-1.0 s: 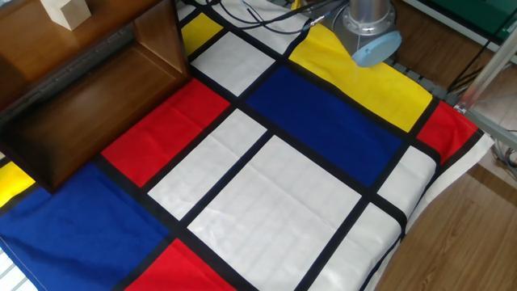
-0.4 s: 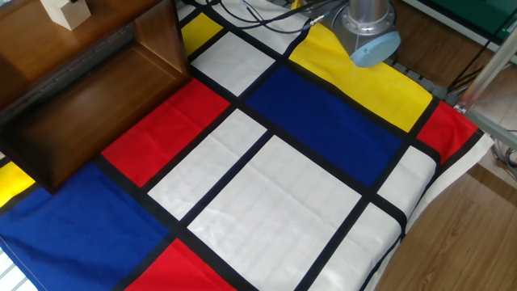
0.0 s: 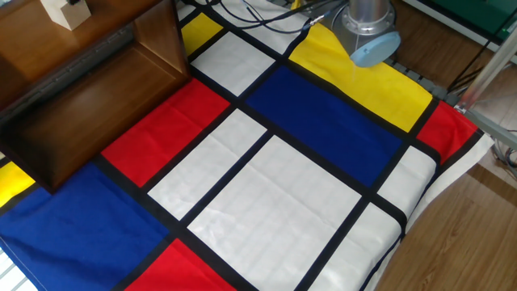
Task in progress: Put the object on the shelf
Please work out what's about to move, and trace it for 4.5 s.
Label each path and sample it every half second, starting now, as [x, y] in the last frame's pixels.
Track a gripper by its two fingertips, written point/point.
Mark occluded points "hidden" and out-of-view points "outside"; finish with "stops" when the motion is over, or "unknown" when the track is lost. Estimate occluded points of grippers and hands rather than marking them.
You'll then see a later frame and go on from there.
gripper: outside [91, 25]/[91, 24] [109, 53]/[109, 52] [113, 58]/[113, 58] [119, 68]/[119, 68] [128, 80]/[128, 80] [136, 109]/[135, 109] [137, 135]/[137, 135] [140, 147]/[139, 147] [161, 159]/[160, 159]

